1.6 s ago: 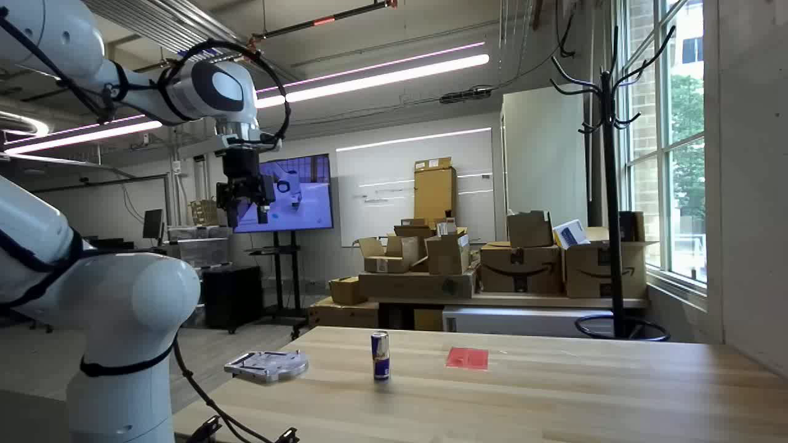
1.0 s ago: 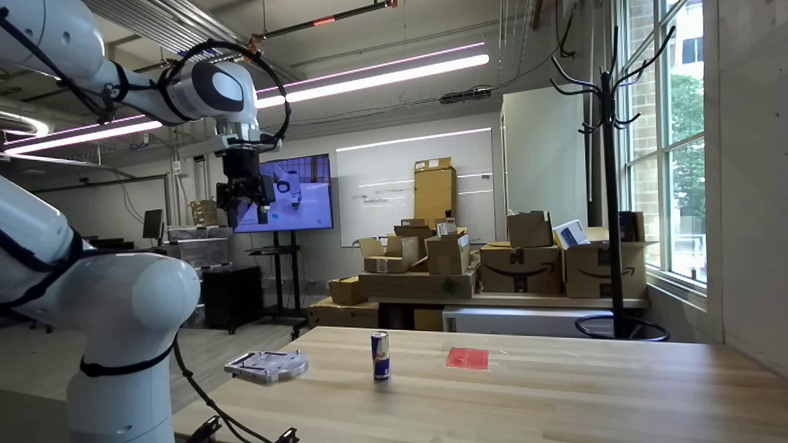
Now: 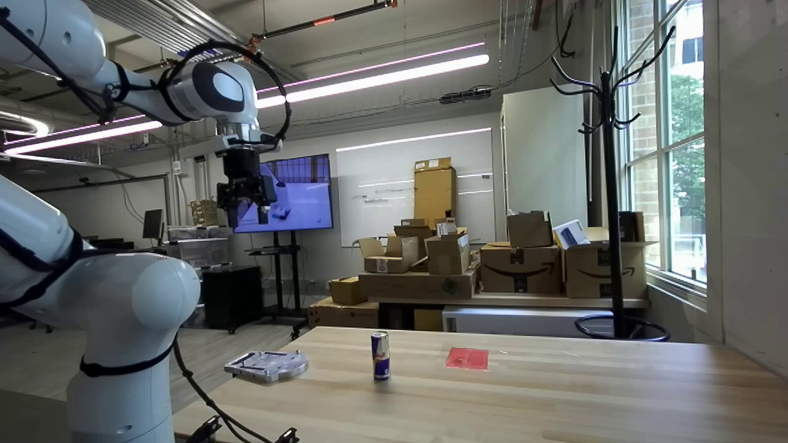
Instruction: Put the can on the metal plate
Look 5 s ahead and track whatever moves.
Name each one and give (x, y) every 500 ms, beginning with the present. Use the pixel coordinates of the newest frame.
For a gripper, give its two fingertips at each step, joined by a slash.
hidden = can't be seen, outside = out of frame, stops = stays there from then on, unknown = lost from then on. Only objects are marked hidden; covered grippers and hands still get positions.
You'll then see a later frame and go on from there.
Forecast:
gripper: (265, 224)/(236, 227) (282, 221)/(255, 223) (323, 231)/(299, 231) (356, 252)/(334, 251) (371, 280)/(351, 276) (382, 300)/(363, 295) (386, 315)/(367, 309) (378, 327)/(358, 321) (383, 330)/(363, 325) (387, 333)/(367, 328) (385, 338)/(365, 333)

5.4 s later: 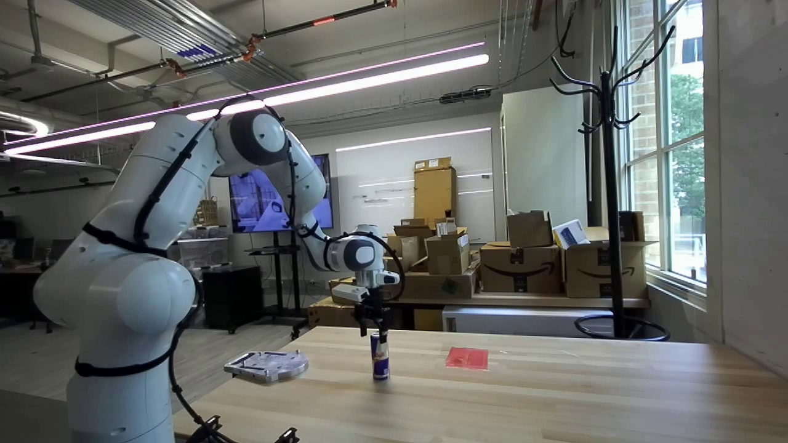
Red Bull can: (380, 356) (380, 356) (379, 347) (374, 337) (325, 321) (277, 304) (267, 308) (267, 324) (266, 332) (269, 339) (270, 341)
gripper: (384, 343)/(364, 337) (384, 349)/(367, 344) (384, 351)/(372, 347) (380, 333)/(368, 330) (330, 300)/(316, 298) (283, 297)/(268, 296) (276, 302)/(260, 302) (275, 318)/(259, 318) (273, 327)/(258, 327) (276, 334)/(261, 333) (283, 334)/(262, 333)

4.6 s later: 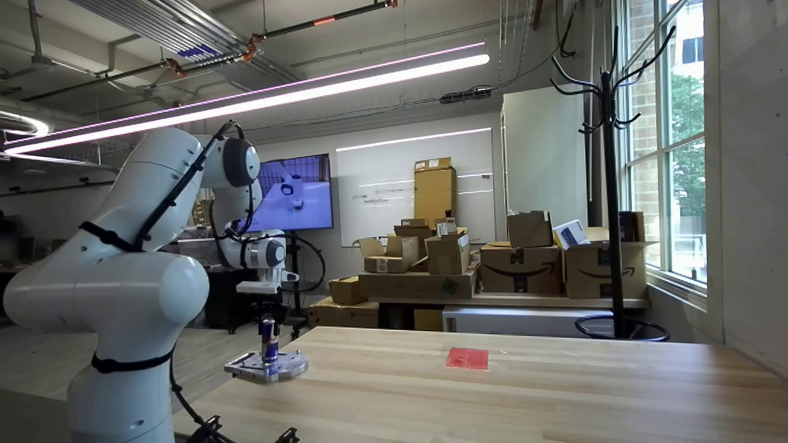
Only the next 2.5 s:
gripper: (277, 335)/(262, 335) (285, 333)/(261, 332) (280, 313)/(256, 313) (299, 277)/(275, 278) (341, 252)/(319, 252) (340, 273)/(318, 272)

